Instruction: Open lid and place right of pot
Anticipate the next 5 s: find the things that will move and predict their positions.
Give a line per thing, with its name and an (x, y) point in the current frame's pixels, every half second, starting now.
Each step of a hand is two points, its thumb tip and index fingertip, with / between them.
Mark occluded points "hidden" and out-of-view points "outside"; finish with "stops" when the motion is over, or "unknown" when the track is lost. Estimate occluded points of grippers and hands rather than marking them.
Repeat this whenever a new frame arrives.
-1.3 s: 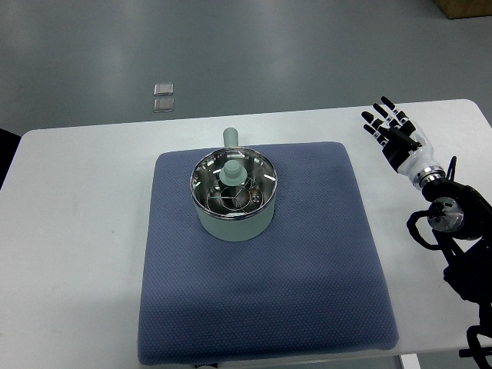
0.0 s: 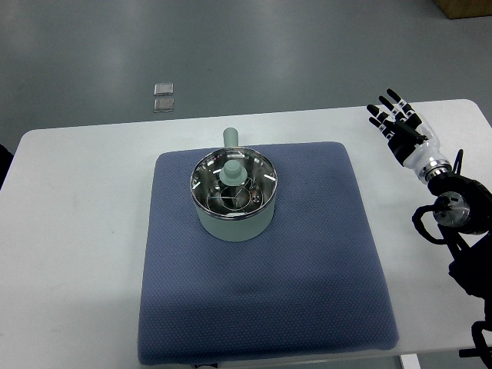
black and white robot hand: (424, 138)/(389, 91) (404, 113)/(387, 64) (385, 87)/(385, 37) (356, 66)/(365, 16) (297, 79)/(274, 31) (258, 137)/(202, 92) (254, 156)/(206, 130) (249, 172)/(209, 162) (244, 175)/(215, 167) (245, 174)/(219, 169) (243, 174)/(220, 171)

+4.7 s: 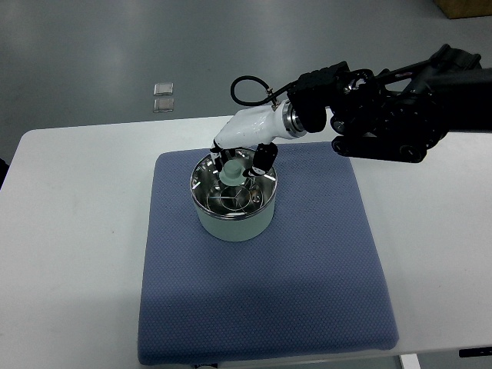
glass lid with green knob: (234, 182) (234, 183) (230, 185) (243, 167) (257, 148) (301, 129) (336, 165) (318, 197) (319, 205) stops
black and white robot hand: (245, 174)/(219, 169) (242, 174)/(221, 171) (236, 176)/(215, 175) (250, 157)/(229, 156) (264, 139)/(243, 137) (311, 120)/(291, 116) (345, 157)/(326, 152) (326, 189)/(308, 184) (330, 197)/(306, 186) (345, 182)/(308, 144) (347, 147)/(322, 95)

